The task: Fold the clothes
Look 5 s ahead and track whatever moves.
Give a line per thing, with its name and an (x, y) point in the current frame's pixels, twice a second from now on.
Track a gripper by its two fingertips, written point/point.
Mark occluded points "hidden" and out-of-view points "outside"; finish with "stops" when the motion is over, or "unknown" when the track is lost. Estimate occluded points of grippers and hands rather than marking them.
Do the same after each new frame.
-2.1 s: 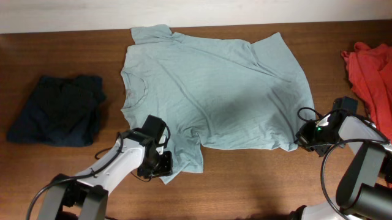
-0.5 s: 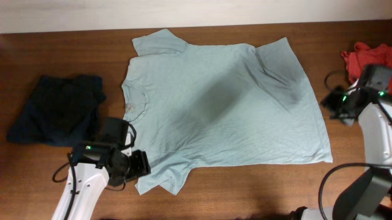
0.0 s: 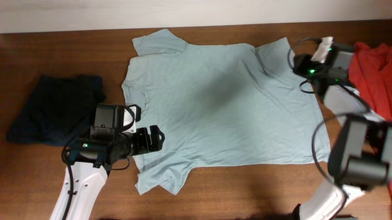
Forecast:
robot's left gripper: (135, 143)/(163, 137) (138, 142)/(165, 136) (138, 141)/(165, 136) (139, 152)/(165, 149) (165, 174)/(187, 182) (170, 182)/(188, 190) (180, 182)/(187, 185) (193, 187)/(193, 187) (179, 187)/(190, 191) (182, 191)/(182, 191) (187, 175)/(187, 175)
robot's right gripper: (293, 58)/(297, 60) (290, 68)/(292, 69) (289, 65)/(303, 72) (322, 53)/(340, 65) (314, 78)/(333, 93) (317, 83)/(338, 99) stops

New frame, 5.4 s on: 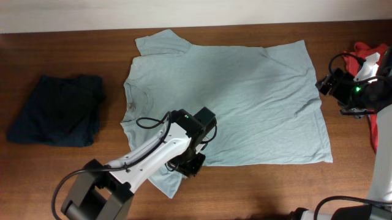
robot's left gripper: (181, 171)/(187, 174) (170, 187)/(183, 192) (172, 185)/(177, 187) (164, 189)/(164, 189) (159, 183)/(165, 185) (177, 188)/(186, 195) (182, 190)/(191, 199) (186, 196)/(186, 196) (195, 185)/(197, 188) (182, 186)/(193, 195) (183, 194)/(183, 194)
robot's right gripper: (317, 84)/(338, 100) (317, 84)/(338, 100) (317, 84)/(338, 100) (317, 92)/(340, 108) (297, 133)/(318, 149) stops

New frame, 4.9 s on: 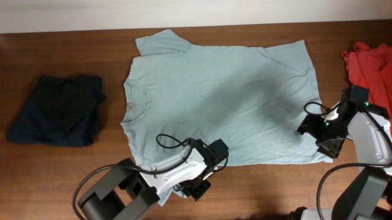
light blue t-shirt: (221, 108) (221, 108) (221, 108) (221, 108) (221, 108) (221, 108) (220, 107) (220, 102) (219, 96) (218, 93) (218, 91)
robot's left gripper: (186, 192)/(186, 192) (189, 184)/(189, 184) (186, 184)/(186, 184) (186, 183)/(186, 183) (184, 183)/(184, 183) (182, 182)/(182, 182) (175, 182)/(175, 182) (166, 150)/(166, 150) (169, 125)/(169, 125) (165, 110)/(165, 110) (165, 108)/(165, 108)
robot's right gripper: (297, 133)/(318, 150) (295, 134)/(316, 152) (314, 145)/(330, 166) (323, 146)/(334, 165) (327, 157)/(332, 166) (326, 161)/(326, 161) (336, 153)/(336, 153) (341, 131)/(341, 132) (332, 118)/(332, 119) (324, 100)/(325, 101) (328, 96)/(329, 98)

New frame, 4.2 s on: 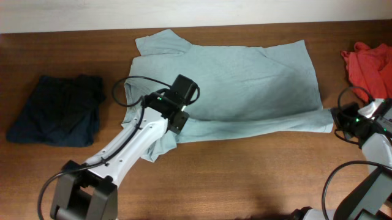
robot's left gripper: (167, 117)/(167, 117) (166, 108)/(166, 108) (164, 105)/(164, 105) (156, 100)/(167, 107) (163, 130)/(178, 139) (165, 133)/(173, 138) (160, 139)/(160, 139) (147, 124)/(147, 124) (144, 115)/(146, 117) (141, 117)/(147, 121) (138, 116)/(152, 123)
robot's right gripper: (332, 109)/(332, 110) (329, 96)/(330, 97) (328, 96)/(330, 97) (324, 98)/(326, 101) (315, 106)/(320, 116) (314, 109)/(319, 118) (314, 109)/(319, 118) (314, 108)/(319, 118) (308, 116)/(314, 126) (304, 113)/(314, 130) (315, 128)/(317, 133)

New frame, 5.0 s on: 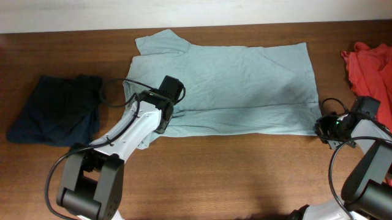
robot's left gripper: (138, 116)/(152, 123) (156, 125)/(162, 128) (151, 103)/(151, 103) (159, 122)/(168, 127) (154, 121)/(154, 121) (145, 98)/(145, 98) (147, 85)/(147, 85) (151, 84)/(151, 84) (148, 79)/(148, 79) (127, 81)/(152, 93) (151, 83)/(158, 86)

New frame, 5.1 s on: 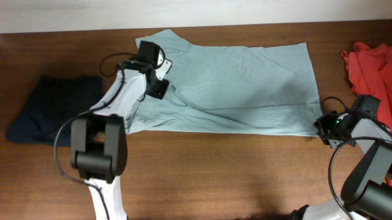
robot's left gripper: (156, 88)/(157, 89) (159, 85)/(160, 86) (152, 67)/(162, 71) (142, 86)/(157, 91) (144, 112)/(158, 115) (145, 124)/(159, 127) (141, 126)/(155, 129) (131, 133)/(143, 135) (121, 66)/(150, 70) (123, 39)/(148, 40) (129, 40)/(150, 38)
robot's right gripper: (314, 126)/(319, 134) (314, 126)/(319, 134) (315, 126)/(319, 134) (313, 124)/(322, 136) (318, 110)/(329, 121) (323, 109)/(330, 115) (327, 120)/(330, 122) (332, 120)/(335, 123) (349, 64)/(359, 73) (310, 66)/(322, 74) (296, 74)/(309, 81)

